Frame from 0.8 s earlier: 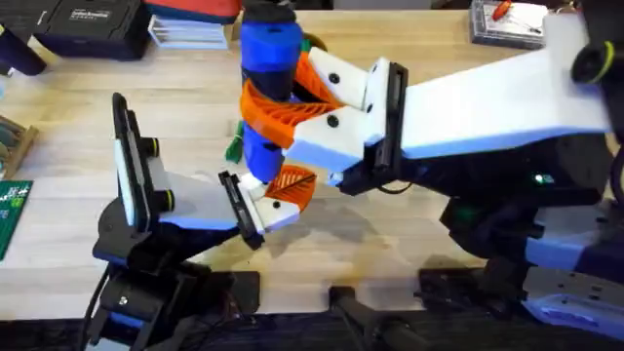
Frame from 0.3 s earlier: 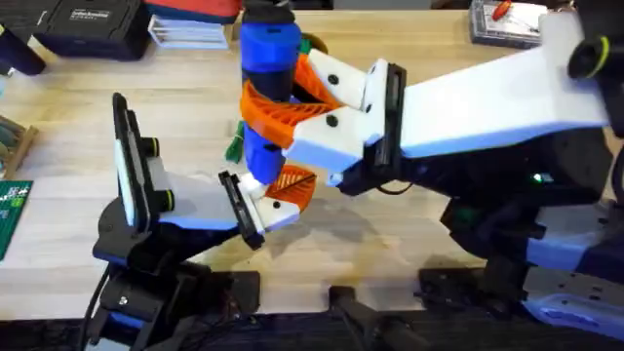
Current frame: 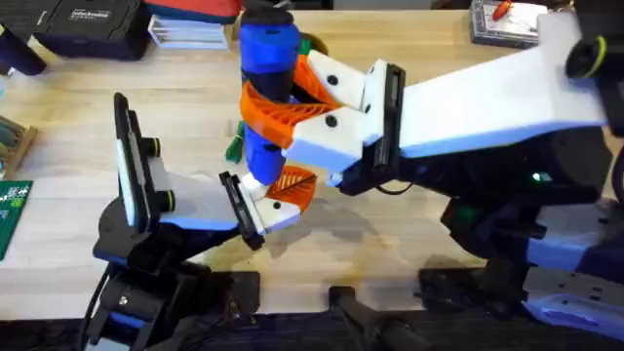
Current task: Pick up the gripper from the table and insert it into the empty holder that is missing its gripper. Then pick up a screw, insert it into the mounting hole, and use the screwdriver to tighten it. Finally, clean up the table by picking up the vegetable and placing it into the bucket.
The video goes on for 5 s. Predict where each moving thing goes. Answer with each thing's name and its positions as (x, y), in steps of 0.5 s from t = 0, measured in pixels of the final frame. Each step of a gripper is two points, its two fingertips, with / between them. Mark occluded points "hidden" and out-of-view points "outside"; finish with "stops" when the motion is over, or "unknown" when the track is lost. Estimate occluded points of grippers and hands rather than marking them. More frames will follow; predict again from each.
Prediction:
blue electric screwdriver: (266, 95) (263, 98) (269, 94) (253, 51) (386, 59) hidden hidden (424, 101) stops
left gripper: (315, 174)/(316, 176) (317, 177)/(318, 180) (317, 175)/(318, 178) (316, 176)/(317, 179) (316, 176)/(317, 179) (316, 176)/(317, 179) (310, 167)/(323, 192) (299, 153)/(327, 199) (272, 138)/(315, 174) (254, 137)/(299, 155) (236, 136)/(287, 140)
right gripper: (245, 83)/(282, 57) (242, 89)/(279, 60) (249, 82)/(286, 55) (227, 28)/(271, 0) (365, 47)/(385, 27) (392, 96)/(401, 78) (391, 117)/(414, 84) (387, 129)/(427, 79) (395, 128)/(436, 77) (391, 131)/(433, 79) (387, 133)/(430, 81)

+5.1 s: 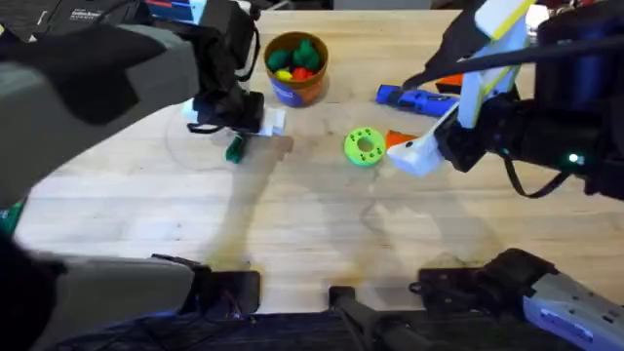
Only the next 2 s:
green toy vegetable bundle: (238, 141) (237, 142) (236, 102) (269, 55) (293, 56)
left gripper: (232, 137)/(288, 140) (231, 140)/(260, 142) (232, 96)/(245, 97) (262, 42)/(276, 42) (279, 47)/(307, 30)

